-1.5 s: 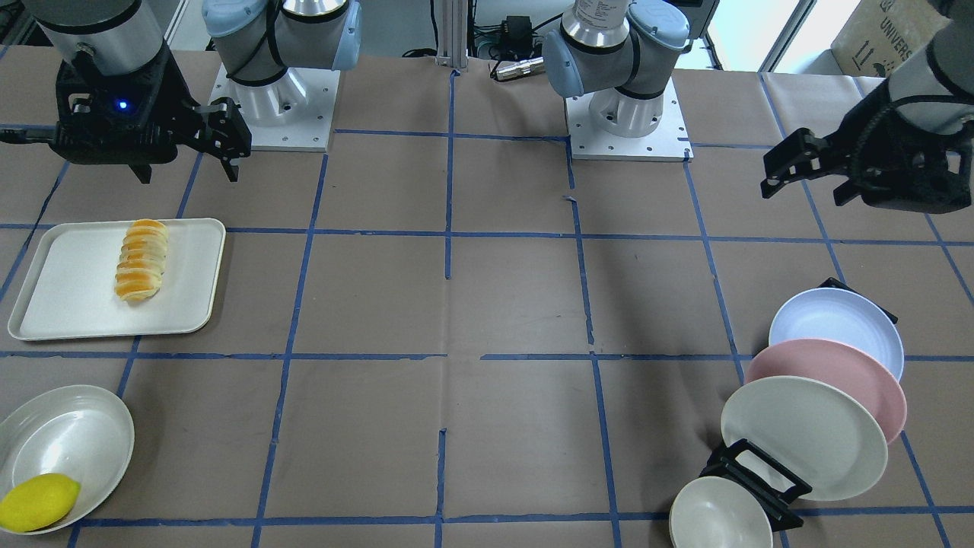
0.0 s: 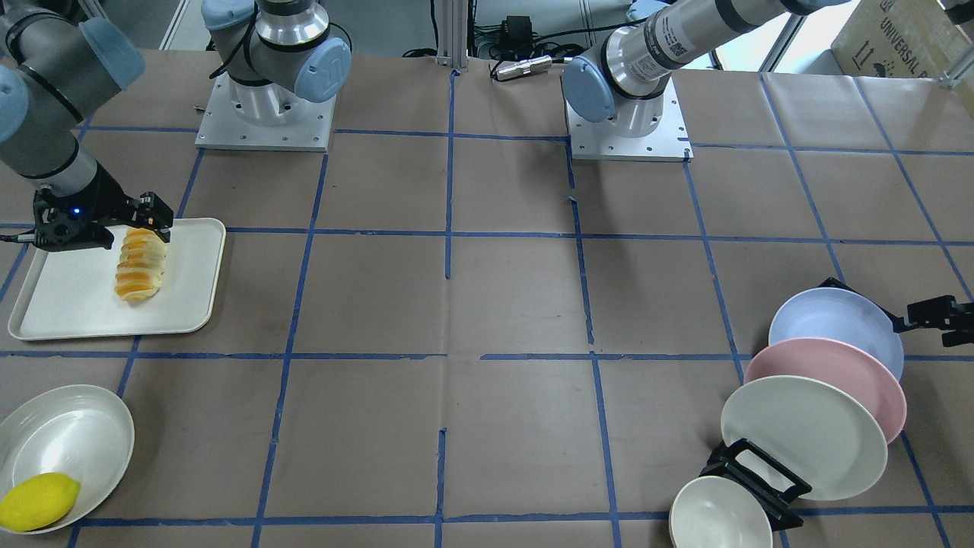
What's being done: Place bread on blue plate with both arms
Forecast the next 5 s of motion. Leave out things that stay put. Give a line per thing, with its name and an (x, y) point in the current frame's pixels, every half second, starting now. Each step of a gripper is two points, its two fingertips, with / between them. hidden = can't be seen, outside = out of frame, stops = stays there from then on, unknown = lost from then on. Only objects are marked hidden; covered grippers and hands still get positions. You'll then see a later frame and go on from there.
striped bread roll: (142, 259) (142, 259) (142, 259) (140, 260) (133, 257) (113, 214) (96, 147) (78, 85) (166, 118) (254, 151) (299, 209)
blue plate: (835, 339) (835, 339) (835, 339) (836, 326) (840, 295) (792, 252) (688, 253) (584, 263) (543, 289) (502, 316) (489, 324)
robot's left gripper: (941, 339)/(895, 326) (910, 364)/(870, 351) (897, 364)/(872, 355) (892, 352)/(889, 351) (901, 309)/(898, 308) (853, 261)/(849, 260) (755, 249)/(751, 248) (651, 268)/(647, 268) (602, 302)/(599, 301) (561, 324)/(557, 323) (549, 324)/(545, 323)
robot's right gripper: (167, 239)/(112, 245) (166, 252)/(115, 257) (171, 259)/(124, 264) (161, 263)/(135, 266) (142, 262)/(136, 263) (120, 218)/(113, 219) (108, 141)/(100, 141) (91, 97)/(82, 97) (173, 100)/(163, 100) (264, 151)/(255, 153) (313, 235)/(305, 237)

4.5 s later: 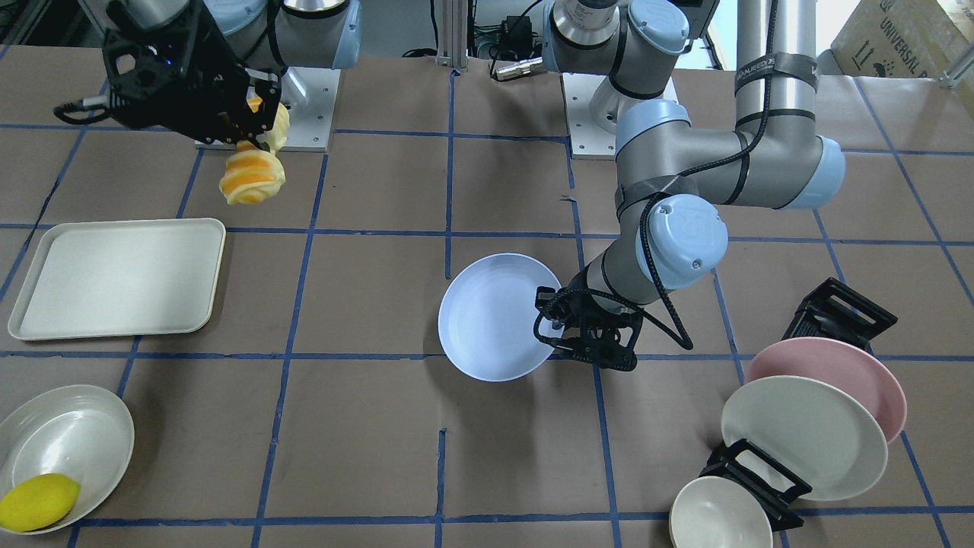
striped bread roll: (257, 152) (301, 211) (345, 270) (393, 296) (440, 321) (465, 331) (472, 333) stops
blue plate: (501, 317) (489, 325) (477, 333) stops
robot's left gripper: (560, 324)/(557, 323) (548, 324)/(544, 323) (537, 330)/(531, 328) (572, 340)/(530, 333) (668, 297)/(609, 290) (728, 237)/(660, 234) (732, 224)/(662, 222) (718, 220)/(649, 216) (709, 214)/(642, 213) stops
robot's right gripper: (266, 155)/(257, 157) (315, 238)/(307, 240) (352, 270)/(344, 272) (356, 284)/(348, 285) (435, 322)/(428, 324) (469, 328)/(462, 329) (474, 329)/(468, 330) (483, 332)/(472, 335) (511, 324)/(462, 338) (516, 320)/(462, 336) (487, 332)/(421, 345)

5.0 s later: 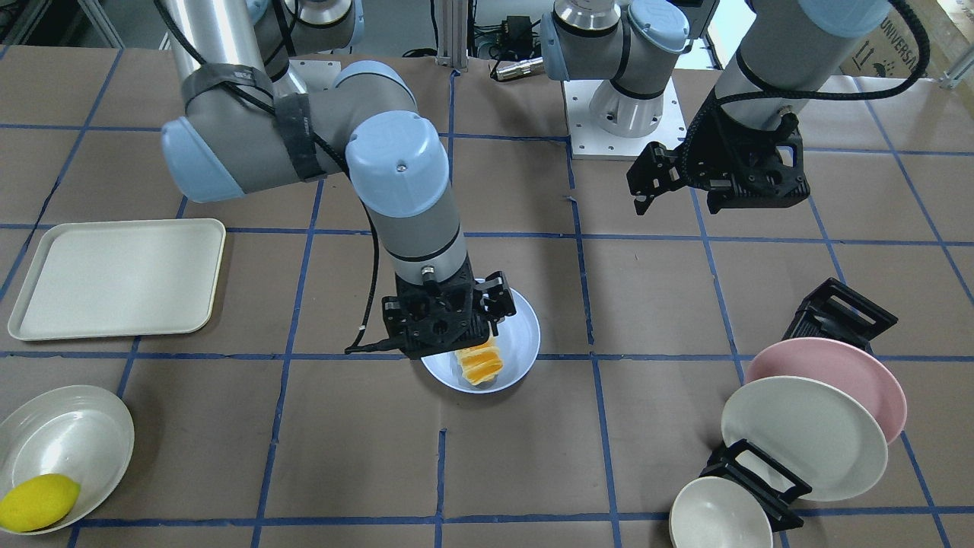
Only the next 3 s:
robot's right gripper: (492, 329)/(428, 343) (391, 339)/(314, 344) (274, 282)/(185, 271) (292, 237)/(200, 236) (301, 200)/(216, 207) (308, 161)/(232, 167) (311, 151)/(238, 156)

